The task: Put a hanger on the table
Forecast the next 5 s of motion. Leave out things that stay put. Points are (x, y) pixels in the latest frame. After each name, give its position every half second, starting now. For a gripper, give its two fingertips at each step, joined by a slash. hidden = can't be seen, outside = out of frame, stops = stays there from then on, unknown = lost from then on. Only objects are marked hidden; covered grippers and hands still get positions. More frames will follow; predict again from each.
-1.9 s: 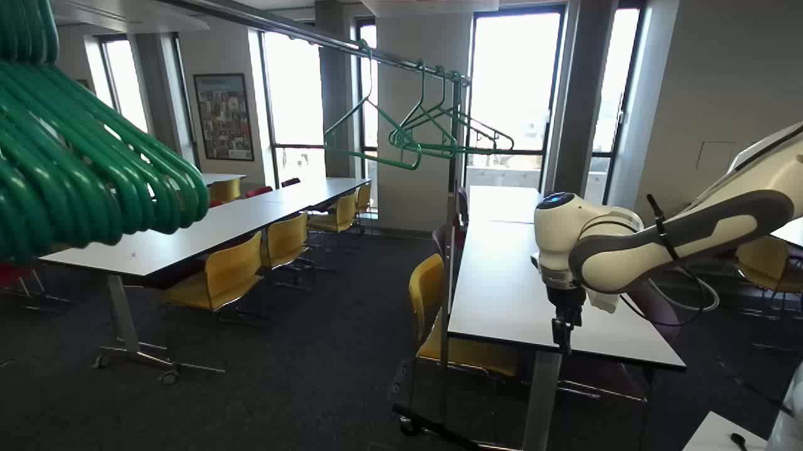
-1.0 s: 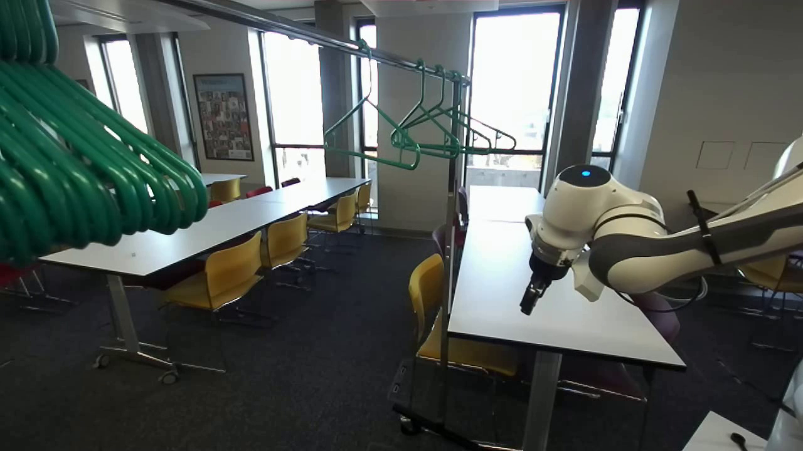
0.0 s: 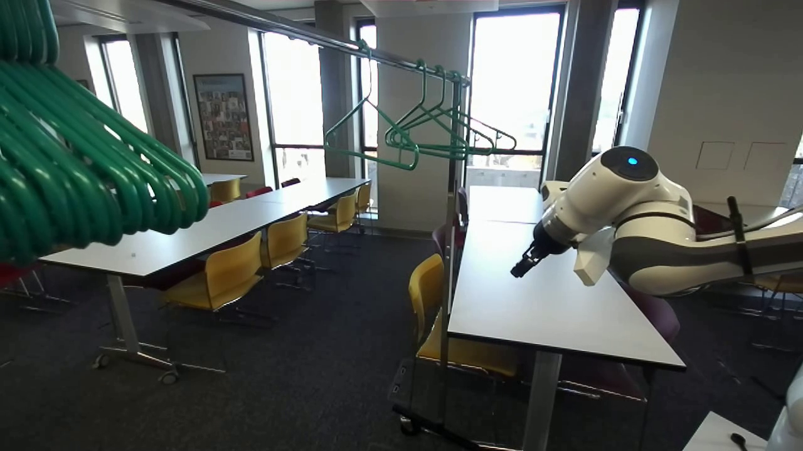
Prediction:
green plastic hanger: (425, 123) (426, 123) (426, 123) (425, 123) (424, 123) (425, 123) (425, 123) (428, 122) (432, 113) (426, 105) (415, 115)
gripper: (534, 249)/(514, 273) (519, 225)/(498, 246) (498, 165)/(473, 181) (482, 152)/(454, 164) (477, 152)/(448, 160) (476, 145)/(447, 152) (467, 148)/(455, 151) (462, 150)/(460, 150) (463, 146)/(461, 146) (469, 114)/(466, 114) (464, 136)/(462, 137)

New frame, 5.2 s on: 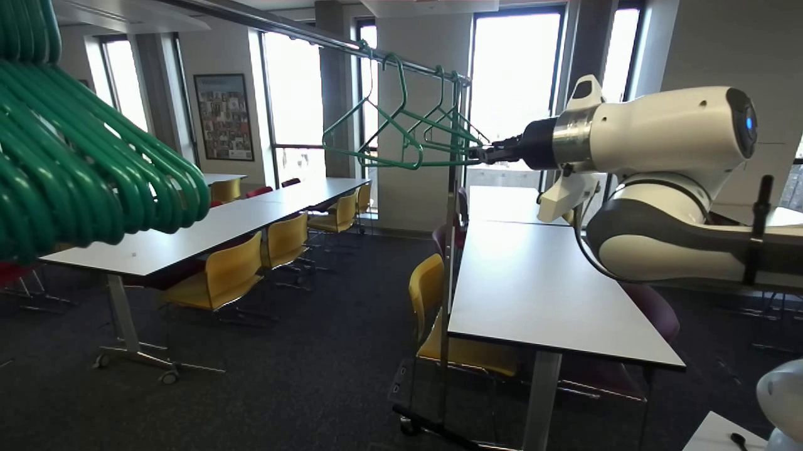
green plastic hanger: (409, 129) (432, 168) (478, 243) (507, 250) (522, 242) (529, 241) (532, 246) (536, 251) (534, 280) (533, 298) (532, 308)
gripper: (470, 151)/(468, 152) (488, 180)/(486, 181) (520, 241)/(518, 243) (544, 247)/(542, 249) (551, 237)/(550, 239) (536, 237)/(535, 239) (548, 250)/(548, 252) (546, 252)/(545, 254) (541, 283)/(541, 285) (541, 300)/(541, 302) (538, 304)/(538, 305)

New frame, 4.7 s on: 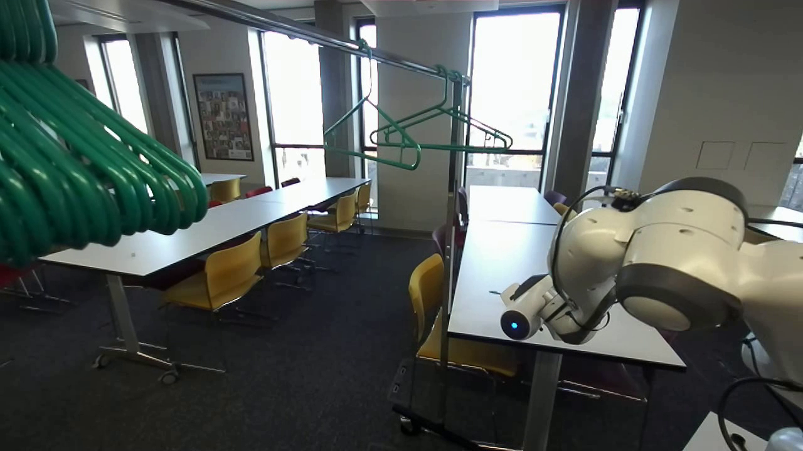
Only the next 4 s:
green plastic hanger: (533, 302) (530, 313) stops
gripper: (539, 303)/(539, 305) (538, 304)/(538, 306) (532, 306)/(531, 321) (509, 302)/(505, 327) (505, 299)/(499, 323) (493, 310)/(488, 335) (496, 339)/(496, 366) (506, 359)/(507, 388) (504, 361)/(506, 390)

